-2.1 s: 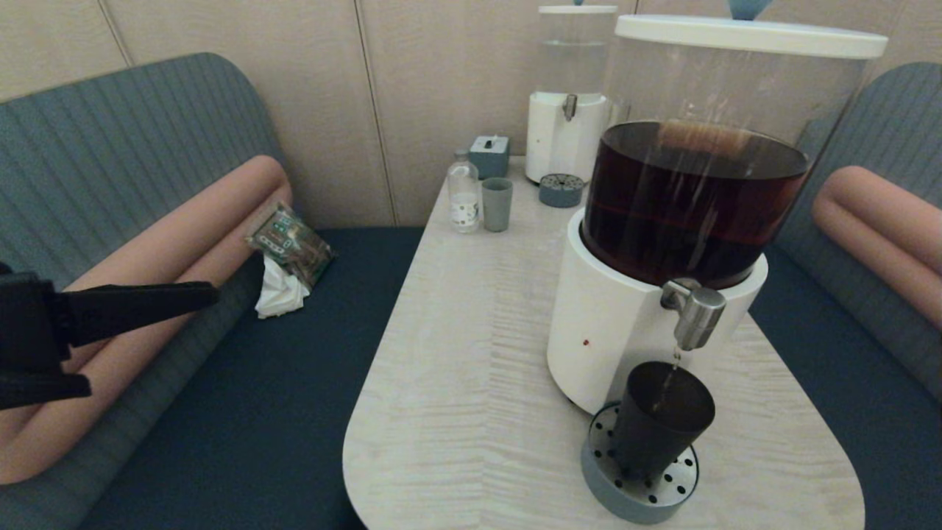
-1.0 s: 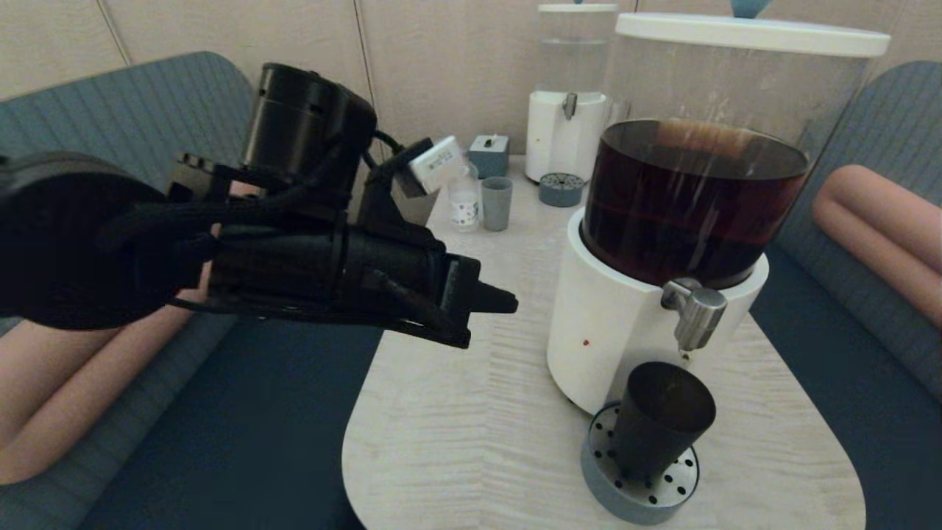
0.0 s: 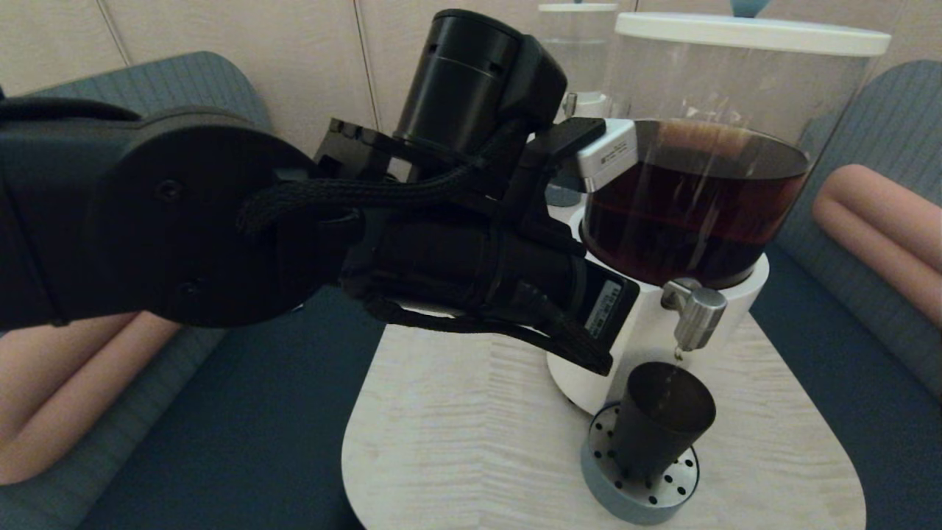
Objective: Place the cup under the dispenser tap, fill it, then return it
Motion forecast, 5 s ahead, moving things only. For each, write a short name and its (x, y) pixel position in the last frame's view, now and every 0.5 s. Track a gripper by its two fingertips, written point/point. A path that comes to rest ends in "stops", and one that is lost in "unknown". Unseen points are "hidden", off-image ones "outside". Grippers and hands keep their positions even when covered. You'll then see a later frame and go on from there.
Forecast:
robot's left gripper: (620, 296)/(622, 297) (644, 296)/(647, 297) (651, 288)/(653, 289) (656, 284)/(658, 284) (657, 286)/(660, 287) (665, 276)/(667, 277) (675, 272)/(677, 273) (698, 264)/(700, 265) (690, 282)/(692, 283) (625, 275)/(627, 276) (501, 238)/(503, 238)

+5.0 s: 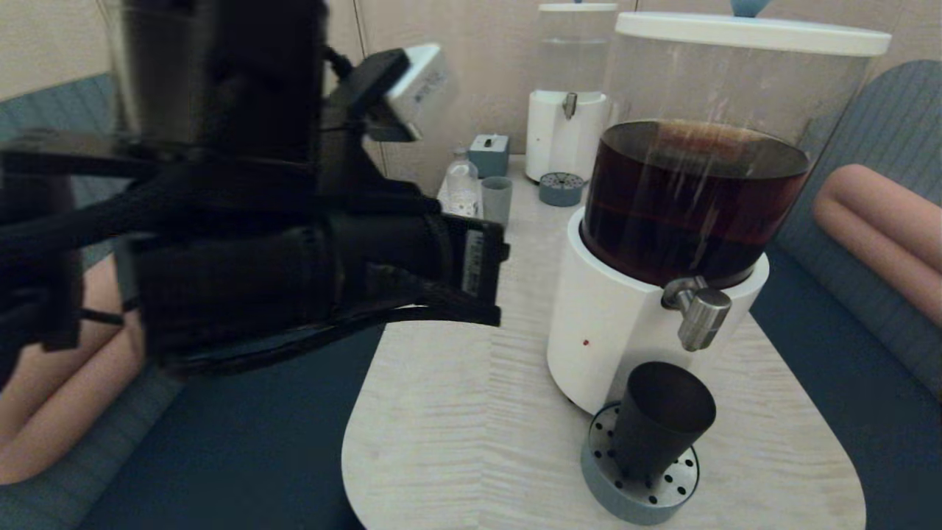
black cup: (661, 421) (661, 421) (661, 421) (661, 421) (664, 426) (668, 434) (673, 441) stops
metal dispenser tap: (701, 315) (701, 315) (701, 315) (701, 315) (704, 319) (708, 326) (713, 332) stops
robot's left gripper: (501, 238)/(503, 238) (386, 280)/(387, 280) (446, 351)/(467, 378) (492, 363)/(536, 421) (519, 363)/(570, 428) (549, 385)/(600, 464) (623, 395)/(685, 497) (631, 410)/(693, 513) (626, 404)/(687, 500) (621, 397)/(679, 486) (624, 389)/(682, 472)

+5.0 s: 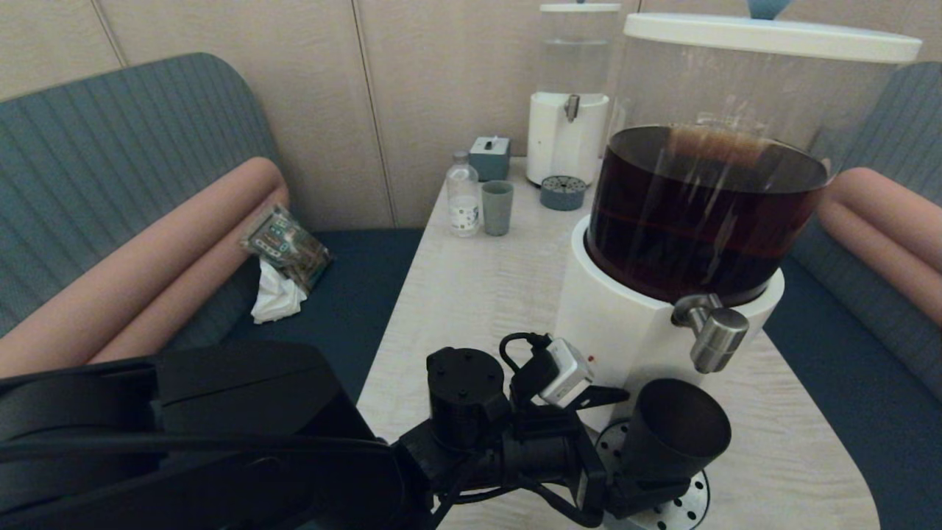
black cup: (674, 442) (674, 442) (674, 442) (674, 441) (671, 437) (667, 437) (665, 449) (657, 458) (632, 451) (585, 397) (537, 356)
robot's left gripper: (624, 389)/(682, 472) (630, 384)/(689, 464) (635, 383)/(694, 462) (638, 385)/(697, 463) (638, 386)/(697, 464) (647, 407)/(683, 458) (650, 416)/(684, 464) (635, 423)/(670, 475) (608, 419)/(646, 471) (564, 373)/(605, 405) (522, 340)/(563, 357)

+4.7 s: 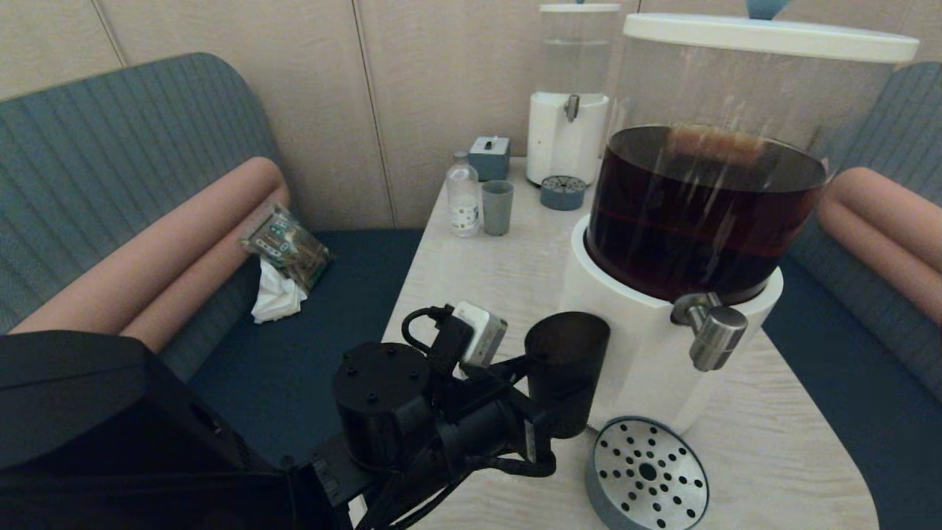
black cup: (565, 374) (513, 339) (465, 310) (446, 300) stops
robot's left gripper: (545, 354)/(586, 377) (497, 326)/(536, 339) (441, 292)/(474, 297) (431, 287)/(461, 289) (432, 303)/(460, 306) (432, 308)/(460, 312) (429, 314)/(469, 320) (419, 302)/(468, 309) (394, 319)/(451, 330) (367, 323)/(409, 333) (270, 267)/(271, 267)

